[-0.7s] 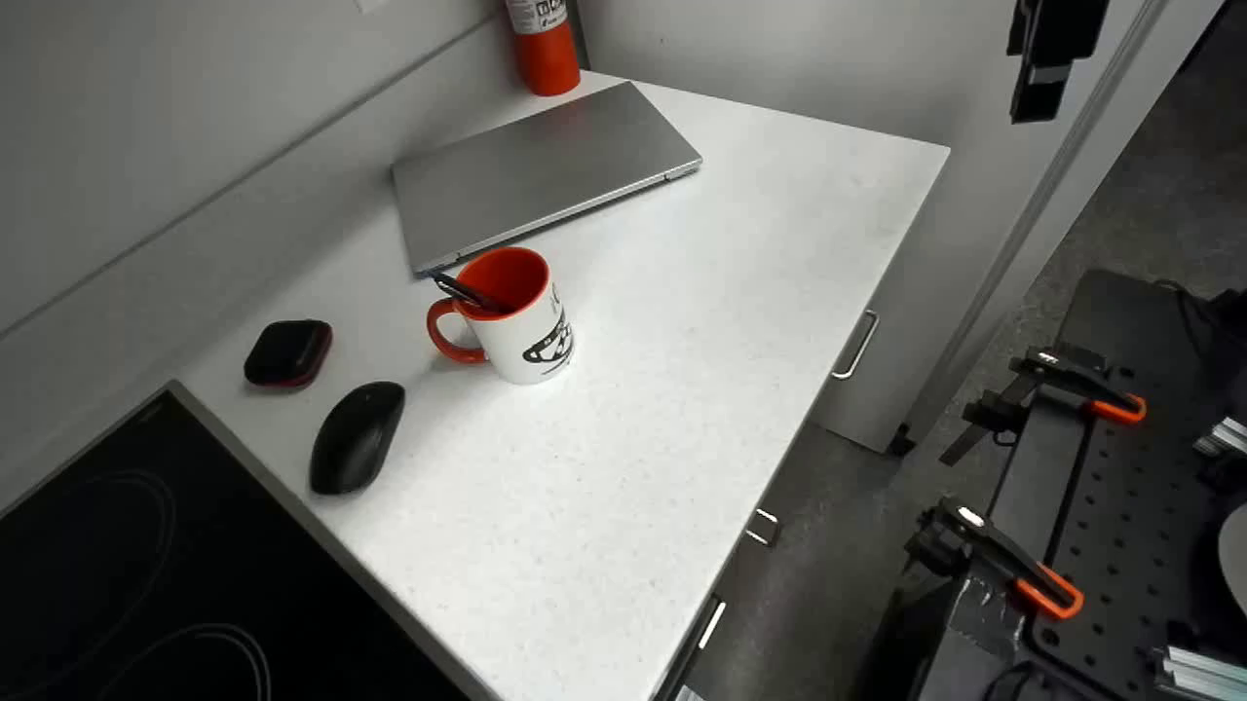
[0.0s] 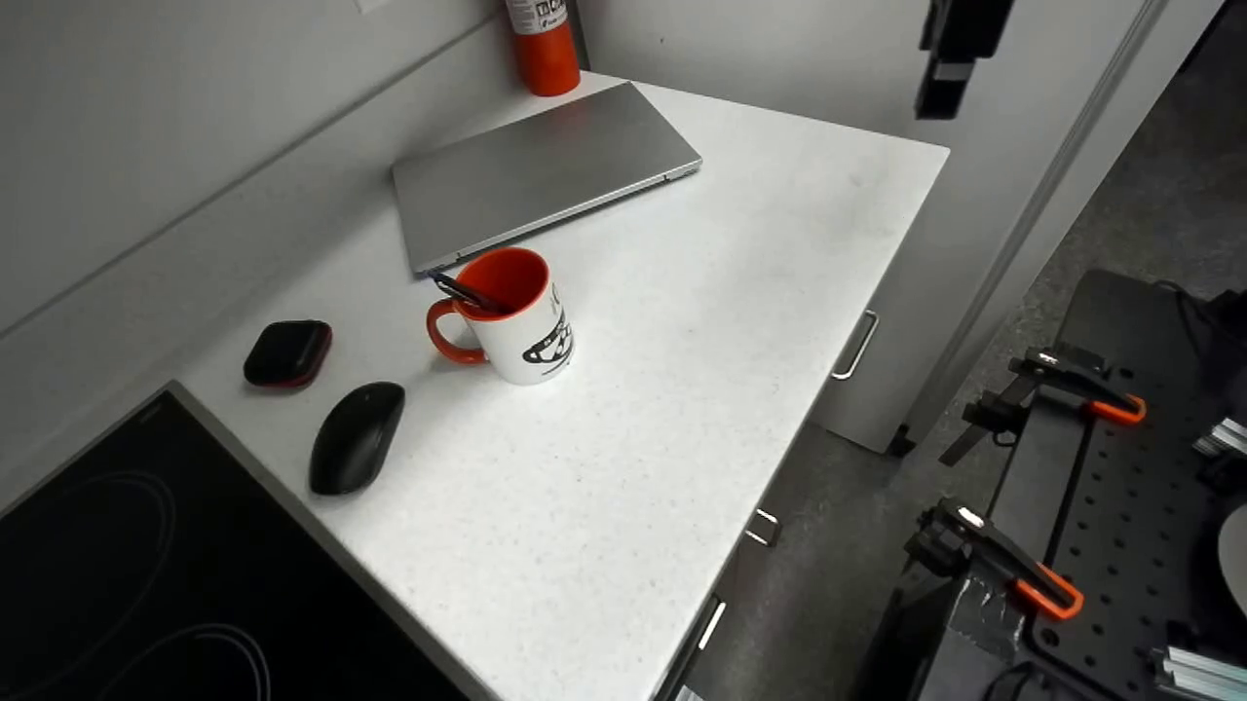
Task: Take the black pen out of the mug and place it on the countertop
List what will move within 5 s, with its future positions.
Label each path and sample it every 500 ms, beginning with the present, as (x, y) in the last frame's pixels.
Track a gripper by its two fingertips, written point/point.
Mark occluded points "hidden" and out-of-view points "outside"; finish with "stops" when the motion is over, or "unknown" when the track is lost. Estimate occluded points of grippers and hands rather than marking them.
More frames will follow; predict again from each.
black pen: (493, 313) (493, 313) (493, 313) (493, 313) (493, 313) (493, 313) (493, 311) (501, 290) (534, 221) (566, 152) (673, 230)
black robot gripper: (937, 115)/(935, 47) (804, 136)/(819, 63) (670, 158)/(703, 80) (548, 187)/(594, 106) (470, 248)/(514, 167) (409, 297)/(449, 222) (416, 294)/(442, 249) (430, 258)/(442, 244) (454, 175)/(468, 162) (478, 92)/(494, 79) (595, 190)/(608, 176)

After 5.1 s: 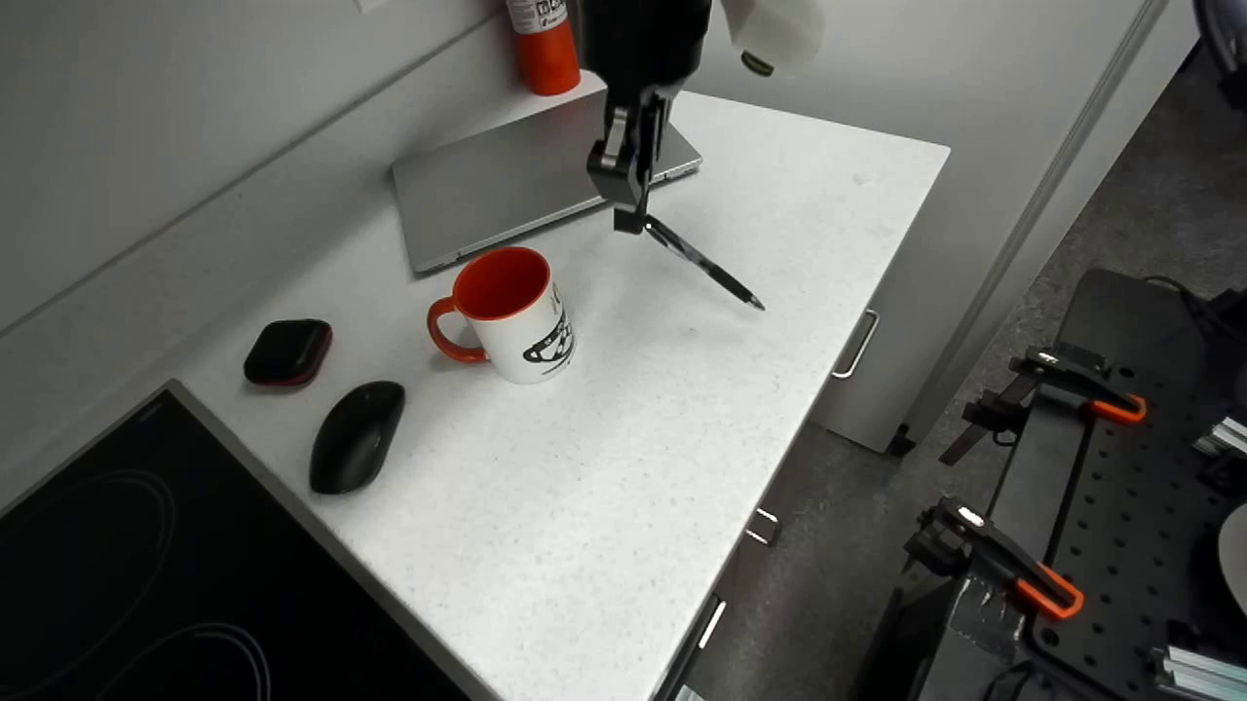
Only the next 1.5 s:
black pen: (701, 263) (712, 309) (733, 282) (735, 280)
black robot gripper: (627, 230)/(639, 216) (636, 275)/(646, 264) (625, 284)/(656, 242) (620, 278)/(666, 222)

